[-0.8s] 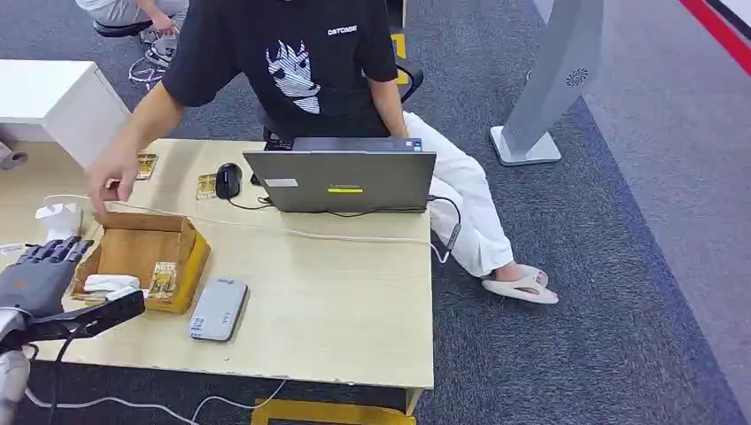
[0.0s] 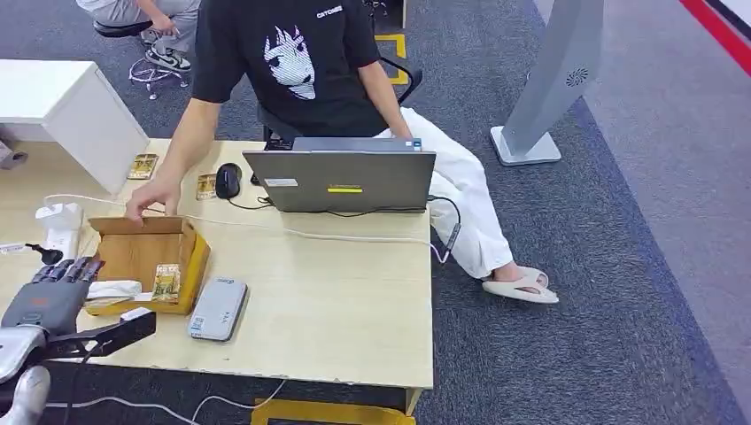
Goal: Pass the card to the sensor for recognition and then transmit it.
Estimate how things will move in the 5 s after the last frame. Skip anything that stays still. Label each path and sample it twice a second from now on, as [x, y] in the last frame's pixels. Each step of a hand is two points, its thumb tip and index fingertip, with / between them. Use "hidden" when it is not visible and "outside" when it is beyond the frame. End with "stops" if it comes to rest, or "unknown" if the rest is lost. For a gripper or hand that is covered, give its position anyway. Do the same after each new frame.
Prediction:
gold printed card: [103, 302] [102, 308] [100, 308] [103, 309] [101, 314] [101, 311] [101, 308] [100, 295] [99, 255] [95, 210] [78, 196]
left five-fingered robot hand: [84, 298]/[101, 259] [74, 305]/[88, 268] [70, 298]/[84, 257] [76, 302]/[90, 261] [88, 305]/[101, 262] [96, 312]/[104, 283] [102, 317]/[107, 299] [98, 302]/[103, 286] [92, 259]/[94, 246] [87, 215]/[88, 202] [64, 207]/[72, 188]
human hand on the left: [170, 216]/[138, 224] [171, 220]/[137, 229] [170, 220]/[136, 229] [171, 221]/[136, 230] [167, 226]/[133, 235] [167, 226]/[132, 238] [167, 227]/[131, 239] [165, 225]/[132, 237] [146, 211]/[119, 222] [109, 193]/[97, 208] [86, 186]/[92, 200]

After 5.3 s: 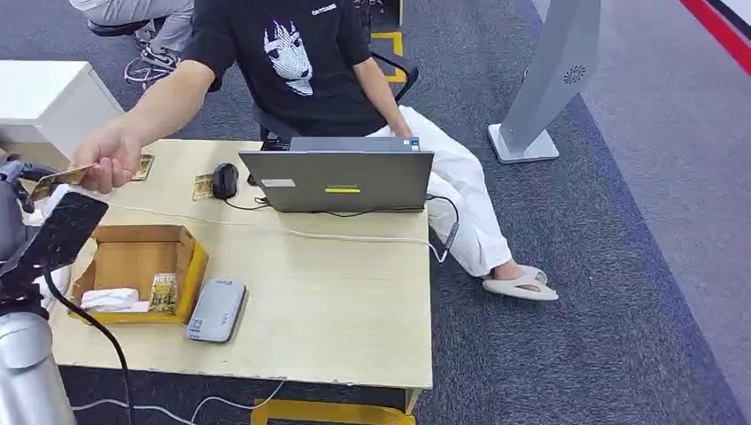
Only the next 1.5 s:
gold printed card: [62, 182] [133, 124] [140, 170] [140, 167]
left five-fingered robot hand: [33, 201]/[52, 174] [72, 220]/[23, 210] outside outside
human hand on the left: [75, 168]/[84, 182] [126, 119]/[120, 124] [158, 163]/[141, 168] [154, 166]/[138, 180]

